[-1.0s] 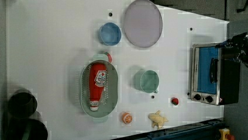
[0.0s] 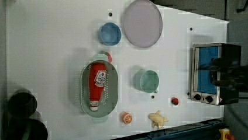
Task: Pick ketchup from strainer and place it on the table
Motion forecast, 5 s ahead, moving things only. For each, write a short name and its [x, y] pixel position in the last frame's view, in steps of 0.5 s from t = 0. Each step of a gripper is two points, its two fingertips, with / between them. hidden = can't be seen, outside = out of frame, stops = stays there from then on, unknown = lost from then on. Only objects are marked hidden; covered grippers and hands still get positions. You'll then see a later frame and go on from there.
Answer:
red ketchup bottle: [97, 84] [97, 84] [97, 84] [97, 84] [97, 84] [96, 84] [95, 84] [109, 80] [124, 76] [162, 54] [195, 44]
black robot gripper: [199, 68]/[217, 68] [153, 81]/[172, 80] [119, 90]/[138, 90] [104, 93]/[121, 93] [95, 93]/[109, 93] [91, 90]/[105, 89] [88, 86]/[100, 86] [101, 81]/[114, 82] [115, 75]/[129, 77] [153, 53]/[168, 54] [187, 43]/[201, 45]

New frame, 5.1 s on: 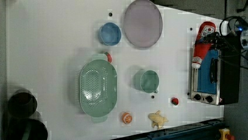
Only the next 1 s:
red ketchup bottle: [203, 43] [189, 56] [167, 67]
black robot gripper: [195, 42]/[209, 44] [183, 56]/[195, 57] [161, 67]/[171, 67]

